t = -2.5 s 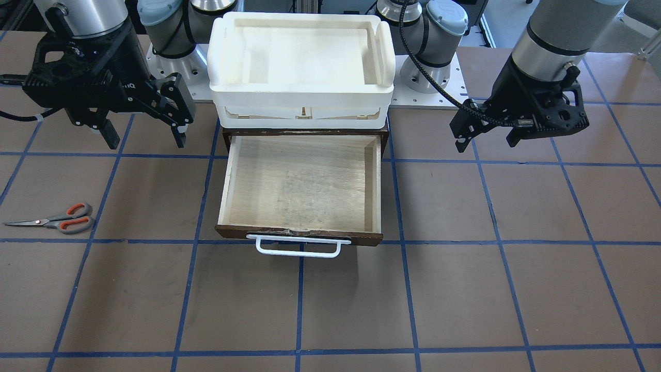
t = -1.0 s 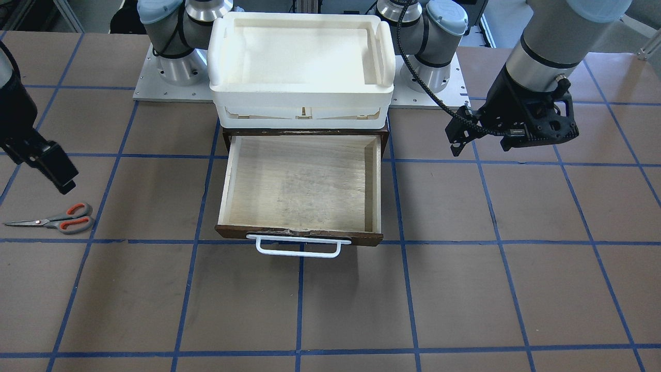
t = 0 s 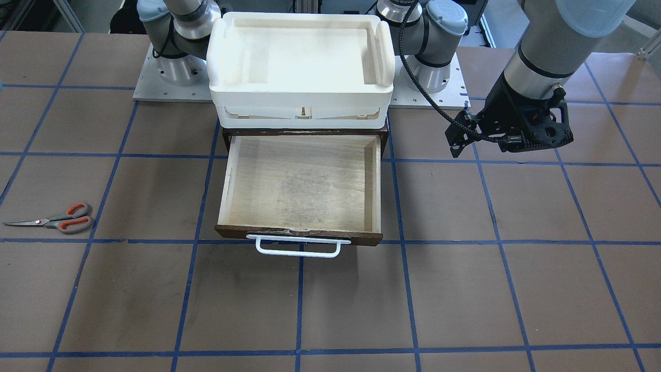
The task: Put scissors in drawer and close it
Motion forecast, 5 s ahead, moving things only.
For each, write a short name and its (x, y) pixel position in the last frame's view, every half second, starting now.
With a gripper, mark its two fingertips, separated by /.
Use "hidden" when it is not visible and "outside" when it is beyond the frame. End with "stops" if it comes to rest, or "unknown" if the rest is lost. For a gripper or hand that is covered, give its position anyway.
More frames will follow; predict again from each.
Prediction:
robot's left gripper: (501, 145)/(456, 151) (501, 142)/(456, 148) (504, 140)/(459, 146) (504, 136)/(458, 142) (503, 135)/(457, 141) (504, 136)/(458, 142) (503, 136)/(457, 142) (507, 135)/(461, 142) (504, 138)/(459, 145) (500, 140)/(456, 147) (509, 157)/(464, 165)
robot's right gripper: outside (3, 248)/(19, 211) (24, 240)/(37, 203) (32, 239)/(39, 205) (42, 243)/(47, 209) (46, 242)/(50, 211) (49, 236)/(52, 213) (51, 234)/(54, 214) (53, 233)/(55, 214) (53, 230)/(54, 218) (50, 230)/(51, 220)

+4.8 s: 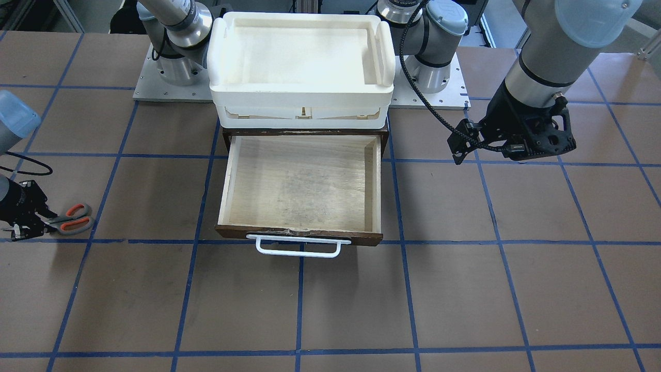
scissors with orange and grey handles: (56, 220) (57, 219) (57, 219) (57, 219) (57, 219) (57, 219) (56, 221) (55, 224) (49, 224) (43, 222) (86, 207)
robot's left gripper: (503, 150)/(459, 157) (519, 147)/(473, 156) (519, 139)/(472, 149) (512, 135)/(465, 143) (511, 132)/(465, 140) (508, 127)/(461, 134) (491, 119)/(443, 124) stops
robot's right gripper: (52, 230)/(54, 218) (47, 226)/(47, 226) (39, 228)/(40, 217) (33, 241)/(37, 207) (40, 245)/(45, 211) (45, 245)/(50, 210) (48, 244)/(52, 211) (52, 236)/(53, 222) (50, 235)/(52, 223) (35, 234)/(38, 221) (24, 228)/(28, 214)

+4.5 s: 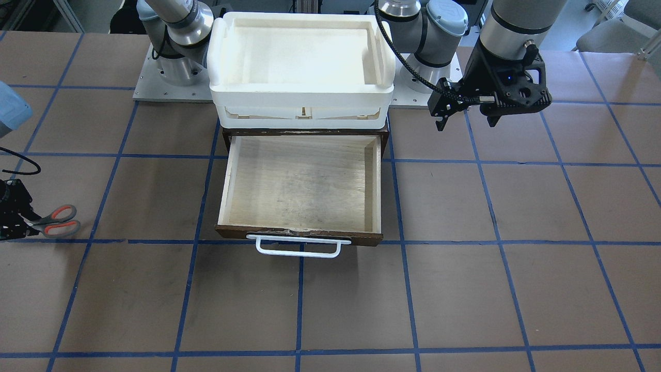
scissors with orange and grey handles: (42, 222) (86, 207) (130, 193) (182, 189) (239, 191) (295, 193) (308, 192) stops
robot's left gripper: (490, 120)/(442, 125) (490, 120)/(442, 124) (490, 120)/(442, 125) (490, 120)/(442, 124) (489, 120)/(441, 124) (488, 121)/(440, 125) (488, 124)/(441, 128) (487, 116)/(439, 120) (486, 114)/(439, 118) (482, 115)/(434, 118) (462, 128)/(411, 127)
robot's right gripper: (35, 234)/(38, 221) (24, 228)/(27, 214) (96, 204)/(98, 190) (204, 192)/(205, 178) (287, 201)/(285, 187) (303, 202)/(302, 189) (303, 198)/(303, 185) (305, 194)/(305, 181) (305, 195)/(305, 175) (305, 199)/(304, 169) (233, 191)/(230, 160)

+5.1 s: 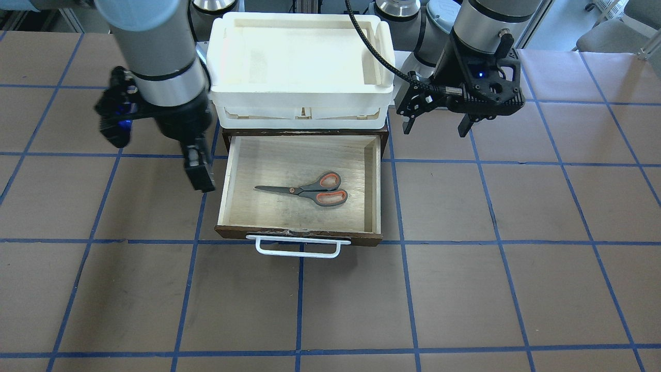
scissors with orange and grey handles: (308, 189) (308, 189) (308, 189) (308, 189) (308, 189) (308, 188) (308, 186) (308, 181) (309, 176) (308, 169) (308, 163)
wooden drawer with white handle: (301, 190) (301, 190) (301, 190) (301, 190) (301, 190) (301, 189) (301, 187) (301, 182) (302, 177) (302, 171) (302, 166)
robot's left gripper: (459, 132)/(407, 130) (434, 185)/(380, 179) (397, 247)/(346, 237) (379, 284)/(333, 274) (364, 290)/(321, 280) (361, 273)/(319, 264) (358, 259)/(317, 250) (357, 249)/(315, 240) (359, 236)/(317, 228) (362, 226)/(320, 218) (355, 202)/(313, 195)
robot's right gripper: (211, 188)/(206, 157) (86, 162)/(65, 125) (97, 124)/(48, 103) (149, 109)/(91, 101) (161, 111)/(103, 104) (165, 112)/(110, 105) stops

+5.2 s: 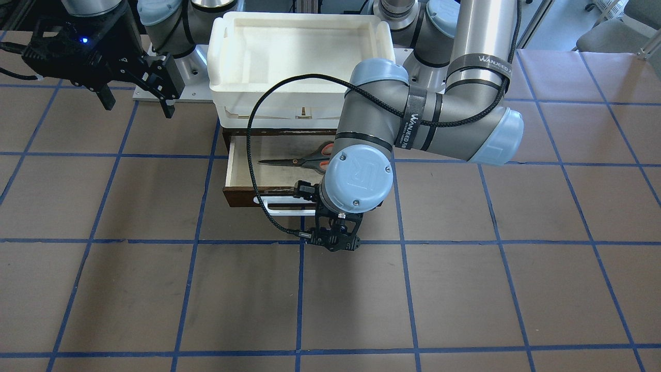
scissors with orange and grey handles: (308, 160) (308, 158) (309, 155) (309, 148) (309, 142) hidden hidden hidden hidden hidden hidden
wooden drawer with white handle: (303, 163) (303, 161) (304, 159) (304, 154) (304, 147) (305, 141) stops
robot's left gripper: (352, 195)/(311, 190) (349, 219)/(306, 215) (348, 223)/(307, 219) (349, 205)/(309, 201) (346, 190)/(307, 188) (348, 173)/(308, 173) (349, 169)/(310, 169) (350, 166)/(312, 166) (351, 165)/(313, 166) (357, 172)/(318, 173) (429, 202)/(383, 203)
robot's right gripper: (169, 114)/(114, 107) (169, 116)/(114, 108) (169, 117)/(115, 109) (169, 117)/(115, 110) (170, 118)/(116, 111) (170, 117)/(116, 110) (166, 122)/(110, 115) (159, 140)/(100, 132) (158, 142)/(98, 135) (162, 144)/(103, 138) (164, 145)/(105, 138)

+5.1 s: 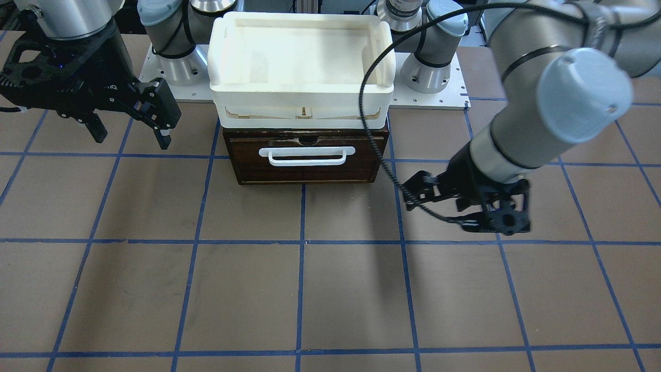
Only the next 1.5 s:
robot's left gripper: (449, 203)/(403, 203) (551, 159)/(495, 160) (553, 120)/(495, 121) (533, 121)/(478, 119)

